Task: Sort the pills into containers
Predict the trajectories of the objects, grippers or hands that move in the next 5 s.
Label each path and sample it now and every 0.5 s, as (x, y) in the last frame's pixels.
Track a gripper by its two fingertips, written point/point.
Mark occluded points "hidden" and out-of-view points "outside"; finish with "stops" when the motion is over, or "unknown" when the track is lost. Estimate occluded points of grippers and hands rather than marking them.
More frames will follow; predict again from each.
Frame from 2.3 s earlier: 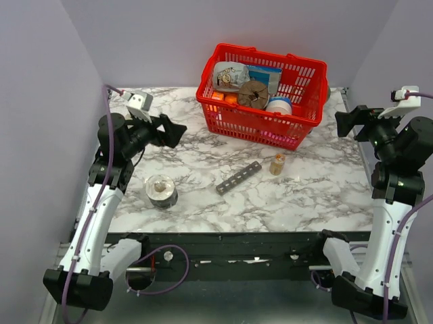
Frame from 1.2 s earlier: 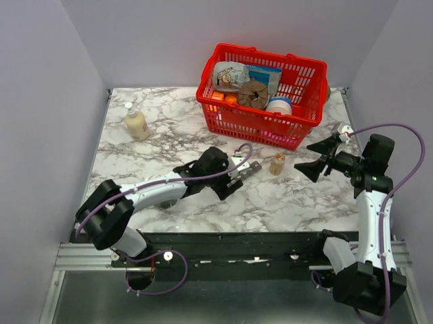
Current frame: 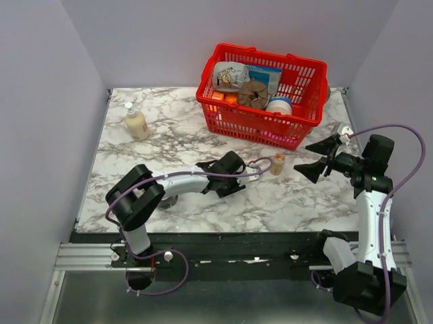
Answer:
grey weekly pill organizer: (239, 178) (231, 188) (228, 193) stops
robot's left gripper: (226, 184)/(229, 193) (216, 191)/(216, 201) (216, 194)/(217, 204) (218, 192)/(219, 203) (219, 192)/(220, 202) (218, 191)/(219, 202) (215, 190)/(216, 201) (215, 190)/(216, 200) (216, 190)/(217, 201) stops
robot's right gripper: (295, 165)/(306, 147) (277, 201)/(277, 176) (251, 204)/(245, 181) (240, 199)/(236, 180) (238, 194)/(236, 182) (237, 194)/(235, 183) (234, 194)/(232, 184) (234, 191)/(232, 182) (235, 189)/(234, 178) (235, 174)/(236, 169) (235, 172)/(237, 165)

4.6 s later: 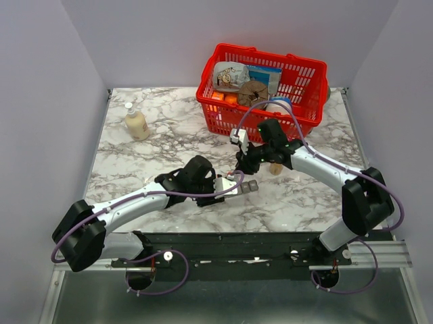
grey weekly pill organizer: (231, 190) (229, 192) (224, 193) stops
clear pill bottle: (277, 165) (277, 165) (277, 165) hidden (277, 165) (277, 165) (277, 164) (269, 166) (260, 172) (255, 173) (250, 185)
pill bottle cap: hidden hidden hidden hidden hidden hidden hidden (272, 161) (269, 165) (265, 166) (261, 180)
robot's left gripper: (216, 192)/(217, 202) (216, 194)/(217, 204) (210, 195)/(211, 205) (210, 178)/(215, 199) (193, 154)/(210, 173) (192, 159)/(209, 178) (192, 159)/(209, 178) (205, 165)/(218, 187) (243, 169)/(251, 195) (252, 166)/(259, 184) (253, 178)/(255, 193)
robot's right gripper: (235, 171)/(236, 166) (235, 171)/(238, 161) (250, 162)/(255, 147) (265, 172)/(273, 155) (273, 168)/(289, 157) (273, 163)/(288, 155) (275, 161)/(283, 156) (271, 160)/(278, 153) (261, 173)/(265, 165) (260, 173)/(262, 166) (262, 186)/(261, 175)

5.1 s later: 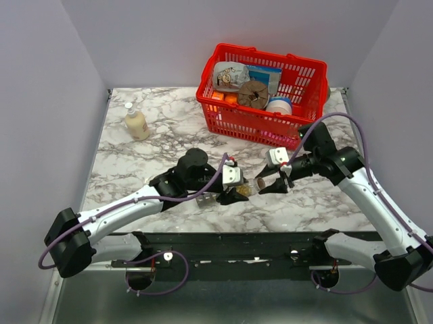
clear pill bottle: (249, 188) (240, 186) (238, 182) (239, 187) (239, 194) (238, 188) (236, 182) (235, 182) (235, 186) (230, 195) (221, 190)
pill bottle cap: (260, 184) (248, 182) (248, 174) (249, 180) (249, 191) (247, 182) (246, 175) (246, 173) hidden (246, 190) (256, 177)
robot's left gripper: (248, 183)/(249, 198) (236, 185)/(239, 199) (238, 179)/(244, 192) (238, 180)/(243, 194) (236, 193)/(237, 207) (234, 182)/(241, 195) (233, 179)/(241, 192) (234, 181)/(241, 193) (231, 183)/(236, 197) (227, 194)/(228, 207) (220, 186)/(223, 200)
robot's right gripper: (260, 191)/(256, 179) (257, 192)/(255, 168) (245, 178)/(251, 170) (247, 178)/(249, 173) (251, 206)/(243, 182) (249, 187)/(253, 174) (244, 179)/(249, 173) (244, 177)/(246, 174) (242, 182)/(242, 177) (244, 196)/(240, 186) (253, 183)/(254, 173)

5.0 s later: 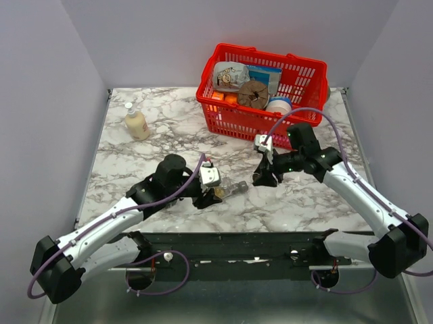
clear pill bottle: (221, 190) (216, 190) (216, 189) (175, 118) (182, 121) (199, 165) (215, 189) (216, 188) (216, 188) hidden hidden
pill bottle cap: (256, 177) hidden (281, 188) stops
robot's left gripper: (220, 186)/(223, 200) (212, 184)/(216, 198) (210, 184)/(214, 197) (182, 116)/(189, 127) (193, 113)/(189, 130) (204, 156)/(209, 172) (215, 185)/(217, 198) (214, 184)/(216, 198) (209, 190)/(211, 202) (211, 191)/(213, 203) (212, 192)/(215, 204)
robot's right gripper: (253, 183)/(254, 173) (273, 190)/(279, 181) (271, 191)/(281, 175) (273, 183)/(283, 166) (273, 183)/(283, 166) (273, 183)/(284, 165) (274, 182)/(285, 164) (276, 180)/(286, 162) stops

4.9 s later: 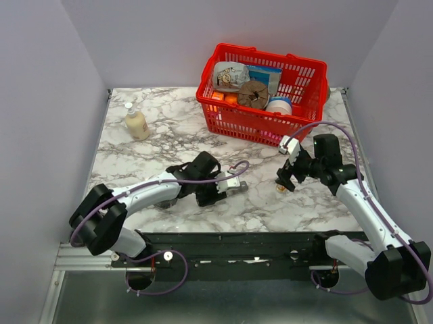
robot's left gripper: (212, 191)/(215, 203) (214, 191)/(217, 203) (213, 190)/(216, 202) (213, 188)/(216, 200) (212, 188)/(215, 200) (212, 187)/(214, 200) (212, 187)/(215, 199) (211, 187)/(215, 199) (214, 183)/(220, 196) (217, 175)/(223, 192) (211, 182)/(217, 200)
robot's right gripper: (276, 180)/(287, 161) (277, 181)/(288, 162) (278, 181)/(289, 162) (278, 181)/(289, 162) (278, 181)/(288, 162) (278, 181)/(289, 162) (278, 181)/(289, 162) (278, 182)/(288, 163) (278, 185)/(286, 164) (275, 192)/(275, 168) (281, 192)/(281, 171)

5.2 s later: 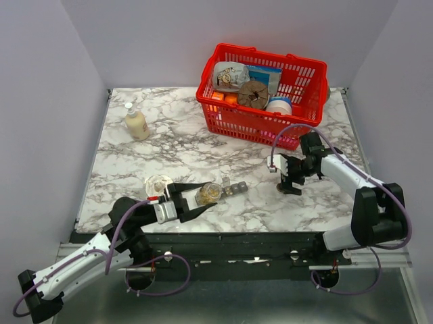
clear pill bottle: (208, 194) (209, 196) (210, 196) (228, 203) (235, 198) (233, 196) (229, 190) (225, 181) (226, 183) (229, 188) (232, 189)
pill bottle cap: (281, 188) hidden hidden (257, 177) (249, 188) (245, 189) (237, 180) (231, 171) (233, 175) (237, 181) (239, 182)
robot's left gripper: (212, 185)/(218, 202) (213, 187)/(218, 204) (213, 188)/(218, 205) (231, 198)/(232, 214) (237, 196)/(238, 211) (238, 195)/(239, 210) (231, 185)/(236, 199) (225, 174)/(232, 187) (227, 178)/(232, 193) (231, 186)/(235, 200) (232, 187)/(236, 201)
robot's right gripper: (284, 192)/(283, 172) (280, 196)/(279, 180) (280, 193)/(280, 187) (257, 180)/(255, 170) (248, 195)/(244, 186) (245, 198)/(240, 188) (235, 186)/(233, 177) (225, 180)/(226, 167) (232, 185)/(229, 161) (245, 199)/(233, 172) (237, 192)/(231, 177)

